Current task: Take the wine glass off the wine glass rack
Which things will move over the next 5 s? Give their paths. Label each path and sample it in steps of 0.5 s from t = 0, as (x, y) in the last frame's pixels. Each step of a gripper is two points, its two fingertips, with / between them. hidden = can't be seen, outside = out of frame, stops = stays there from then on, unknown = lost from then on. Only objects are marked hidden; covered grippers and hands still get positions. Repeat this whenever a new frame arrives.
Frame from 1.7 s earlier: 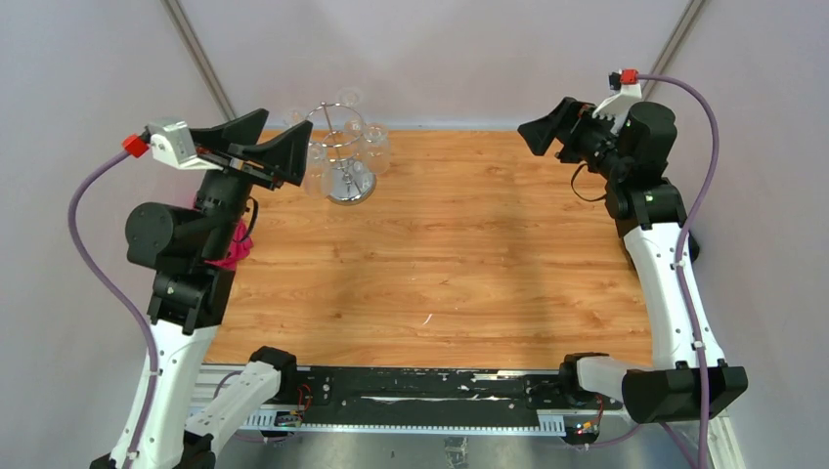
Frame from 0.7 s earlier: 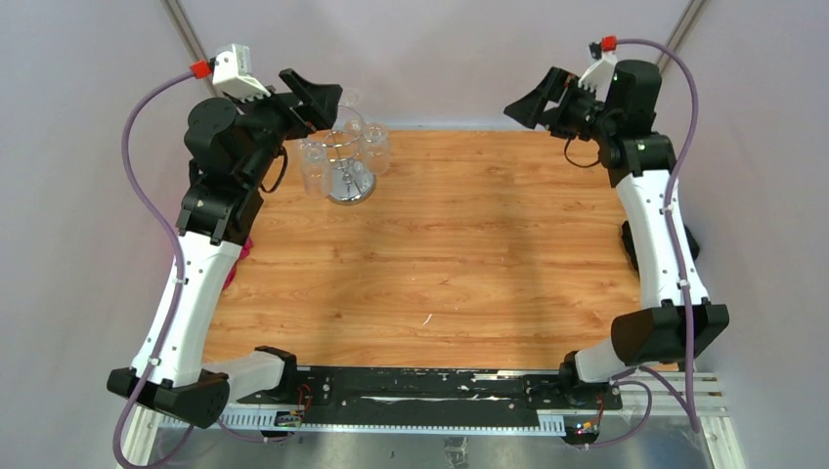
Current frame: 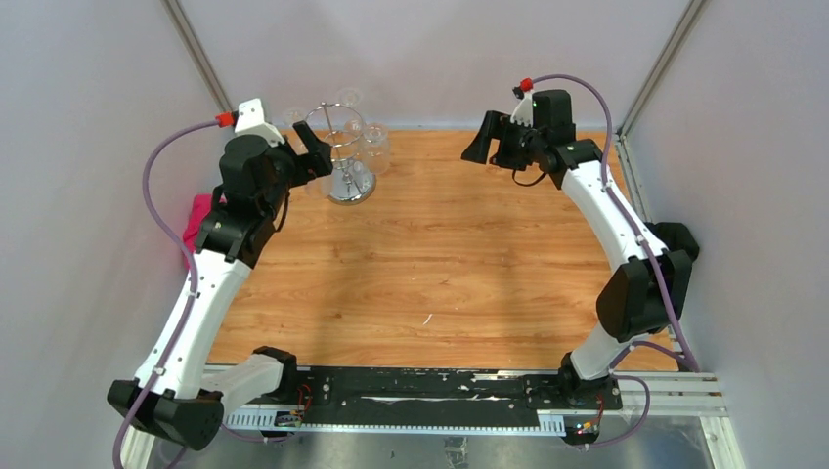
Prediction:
robot's left gripper: (286, 156)/(327, 144) (305, 149)/(336, 133) (315, 180)/(333, 159) (306, 176)/(319, 153) (308, 168)/(317, 150) (309, 163)/(315, 150) (310, 160)/(314, 150) (307, 162)/(309, 154) (309, 164)/(311, 156) (309, 160)/(311, 153) (310, 152)/(311, 149)
robot's right gripper: (463, 155)/(488, 160) (440, 157)/(455, 166) (440, 161)/(451, 167) (447, 170)/(453, 174) (455, 173)/(461, 177) (461, 177)/(465, 180) (464, 180)/(466, 181) stops

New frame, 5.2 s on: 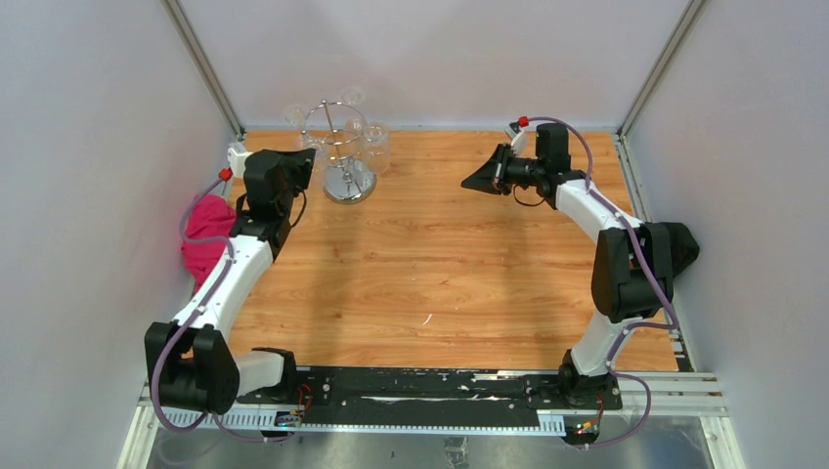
clear wine glass: (315, 166) (316, 169) (316, 170) (317, 170) (323, 172) (340, 171) (371, 156) (396, 136) (414, 130) (424, 133) (413, 134)
robot's left gripper: (310, 152)/(311, 149) (310, 159)/(310, 156) (305, 164)/(305, 160) (306, 163)/(306, 159) (306, 160)/(306, 157) (321, 160)/(322, 158) (365, 152)/(366, 150) (386, 133)/(386, 132) (400, 132)/(399, 130) (398, 131)/(396, 130) (384, 132)/(382, 131)
robot's right gripper: (463, 184)/(463, 184) (463, 184)/(463, 184) (462, 183)/(462, 183) (462, 184)/(462, 184) (462, 184)/(462, 184) (461, 186)/(461, 186) (458, 173)/(458, 173) (452, 165)/(449, 170) (444, 142)/(437, 152) (445, 138)/(437, 146) (447, 137)/(439, 145)

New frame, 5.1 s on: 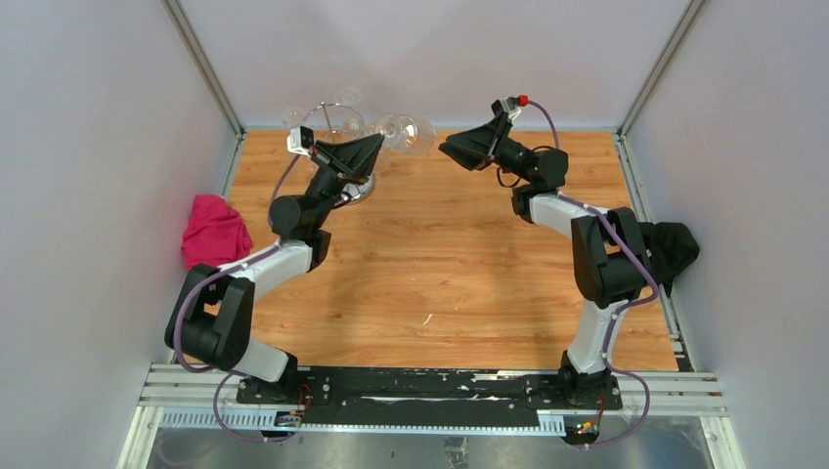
clear wine glass: (408, 135) (408, 134) (411, 137) (416, 137) (420, 136) (423, 138) (429, 140) (434, 147) (449, 155) (482, 178) (511, 182)
robot's left gripper: (381, 133)/(379, 132) (383, 135)/(381, 134) (385, 137)/(382, 136) (392, 141)/(390, 139) (394, 141)/(392, 140) (397, 139)/(394, 137) (406, 144)/(397, 137) (395, 138)/(393, 130) (346, 142)/(363, 133) (313, 160)/(343, 150) (307, 164)/(346, 154)
robot's right gripper: (447, 137)/(439, 144) (432, 135)/(424, 142) (428, 135)/(421, 141) (431, 132)/(427, 136) (433, 131)/(431, 134) (436, 129)/(434, 131) (439, 130)/(437, 131) (445, 141)/(444, 142) (449, 144)/(450, 145) (472, 174)/(475, 174) (509, 171)/(512, 171)

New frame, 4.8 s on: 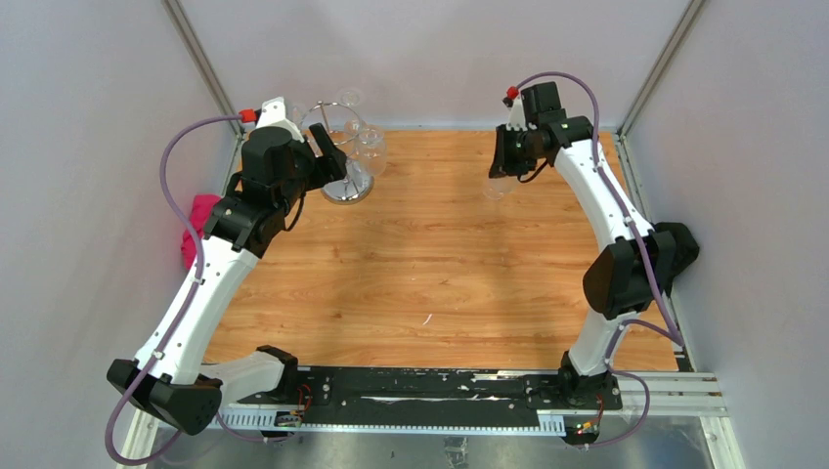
clear wine glass: (501, 180) (522, 184) (543, 187) stops
robot's right gripper: (491, 175)/(494, 175) (524, 182)/(528, 182) (537, 183)/(541, 183) (532, 186)/(535, 186) (530, 190)/(533, 190) (531, 190)/(540, 191) (538, 156)/(548, 157) (454, 141)/(460, 142) (410, 135)/(413, 139) (380, 135)/(382, 139) (379, 141)/(382, 145)

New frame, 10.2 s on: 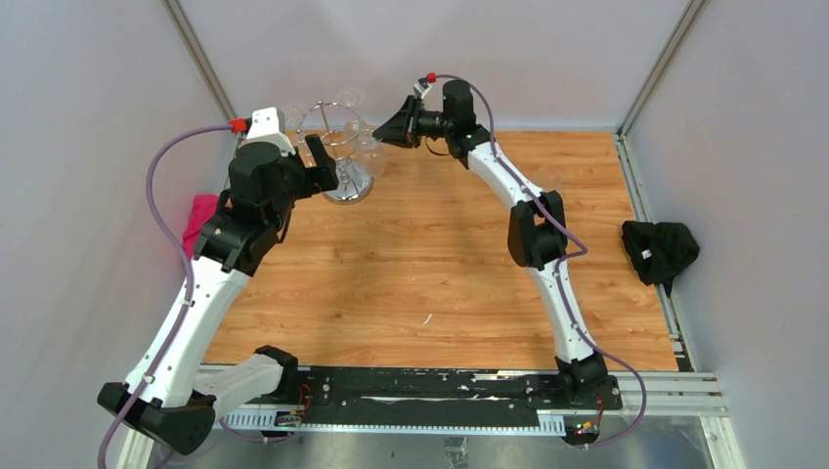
clear wine glass: (372, 153) (370, 156) (369, 158) (370, 159) (372, 158) (372, 160) (373, 159) (379, 169) (394, 170) (423, 151) (438, 144)
robot's left gripper: (288, 168)/(332, 160) (287, 169)/(332, 161) (287, 169)/(331, 161) (287, 169)/(331, 161) (288, 169)/(332, 161) (287, 169)/(332, 161) (287, 169)/(331, 161) (289, 169)/(333, 161) (303, 168)/(345, 161) (355, 172)/(386, 171) (397, 162)/(401, 170)
robot's right gripper: (373, 135)/(375, 138) (373, 138)/(373, 140) (373, 140)/(374, 143) (373, 142)/(374, 147) (373, 146)/(374, 147) (376, 148)/(376, 149) (376, 142)/(376, 144) (380, 155)/(380, 156) (393, 165)/(393, 166) (429, 151)/(429, 152) (440, 149)/(440, 149)

